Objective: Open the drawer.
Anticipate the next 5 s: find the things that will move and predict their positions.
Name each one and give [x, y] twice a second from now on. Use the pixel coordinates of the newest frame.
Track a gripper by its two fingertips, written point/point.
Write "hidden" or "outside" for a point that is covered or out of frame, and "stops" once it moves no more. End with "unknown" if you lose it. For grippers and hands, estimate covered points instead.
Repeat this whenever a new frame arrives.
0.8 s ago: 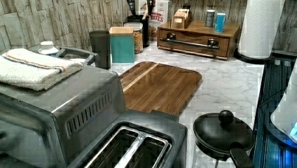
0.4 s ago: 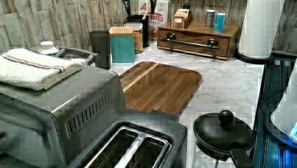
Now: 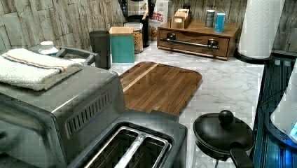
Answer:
black robot gripper: [127, 20]/[150, 19] [144, 29]/[162, 31] [160, 32]/[172, 32] [170, 30]/[179, 26] [178, 32]/[185, 27] [182, 40]/[189, 33] [181, 44]/[188, 36] [180, 48]/[187, 39] [178, 52]/[185, 42] [178, 53]/[184, 44] [176, 55]/[182, 45]

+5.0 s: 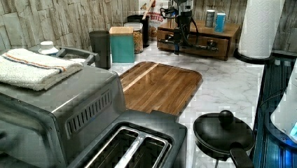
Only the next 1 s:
wooden drawer with metal handle: [196, 40] [191, 44] [186, 48]
black robot gripper: [176, 55]/[182, 45] [169, 60]/[175, 50] [163, 65]/[169, 55]

